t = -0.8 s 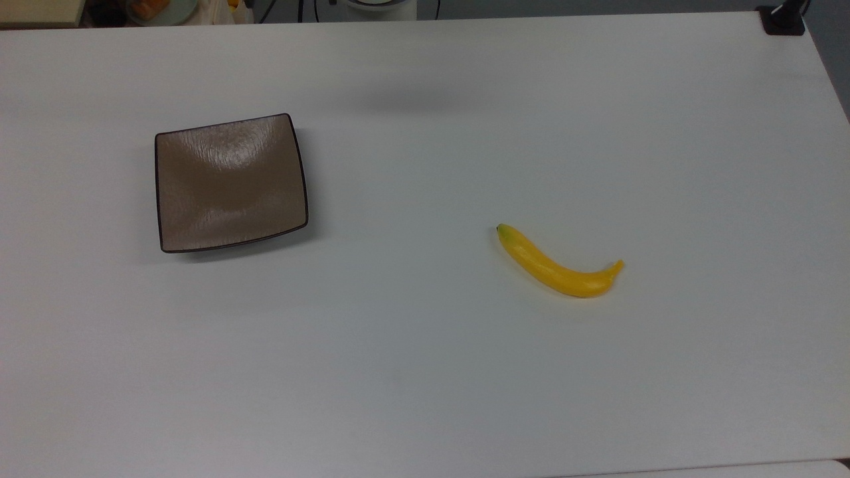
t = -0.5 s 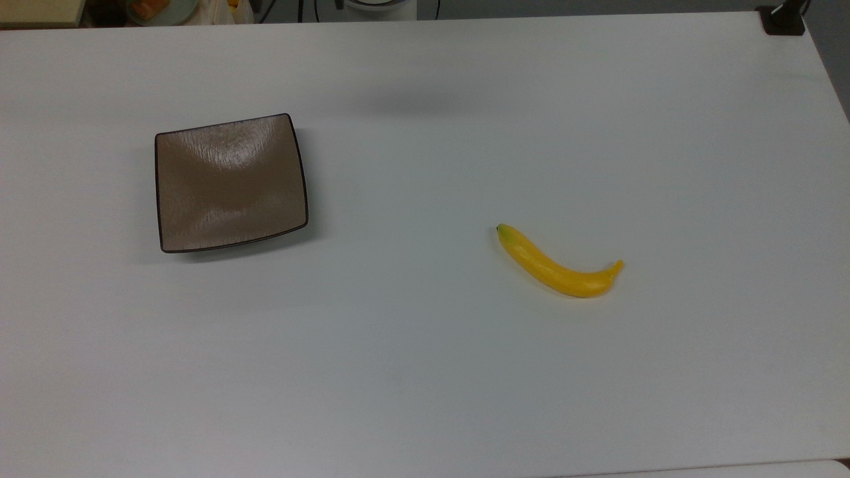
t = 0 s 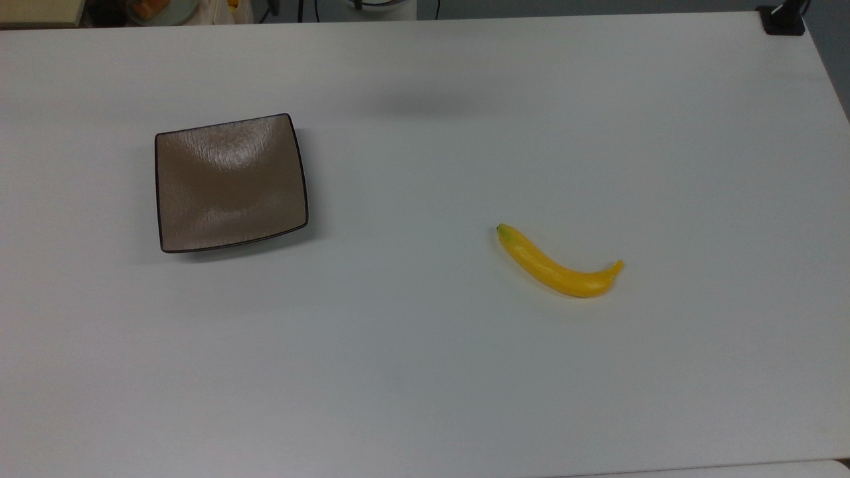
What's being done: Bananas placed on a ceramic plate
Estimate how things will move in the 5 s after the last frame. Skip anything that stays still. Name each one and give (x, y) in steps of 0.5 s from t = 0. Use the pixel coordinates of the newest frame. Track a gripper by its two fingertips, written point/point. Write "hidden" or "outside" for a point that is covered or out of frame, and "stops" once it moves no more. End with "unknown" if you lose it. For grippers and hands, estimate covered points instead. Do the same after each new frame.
yellow banana: (556, 272) (556, 272) (556, 272) (556, 272) (556, 272) (556, 272) (556, 272) (558, 275) (564, 279) (563, 261) (519, 168)
gripper: (280, 11)/(355, 7) (389, 40)/(462, 33) (460, 150)/(531, 145) (483, 211)/(543, 196) (506, 246)/(557, 225) (507, 260)/(552, 238) (514, 261)/(551, 242) (517, 261)/(541, 248) (517, 261)/(533, 253) (517, 239)/(537, 232) (467, 131)/(493, 127)

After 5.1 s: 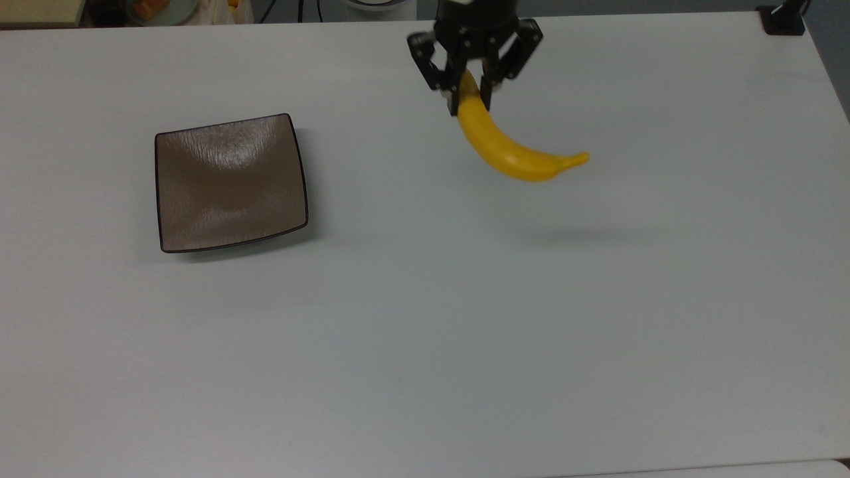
yellow banana: (509, 147) (434, 101) (321, 75) (256, 106) (238, 137) (230, 164) (221, 178) (217, 181) (216, 184) stops
gripper: (453, 110)/(479, 106) (382, 70)/(408, 62) (280, 52)/(302, 40) (216, 82)/(235, 70) (201, 112)/(217, 101) (198, 143)/(215, 134) (199, 156)/(226, 140) (188, 156)/(237, 130) (192, 39)/(257, 37) outside outside

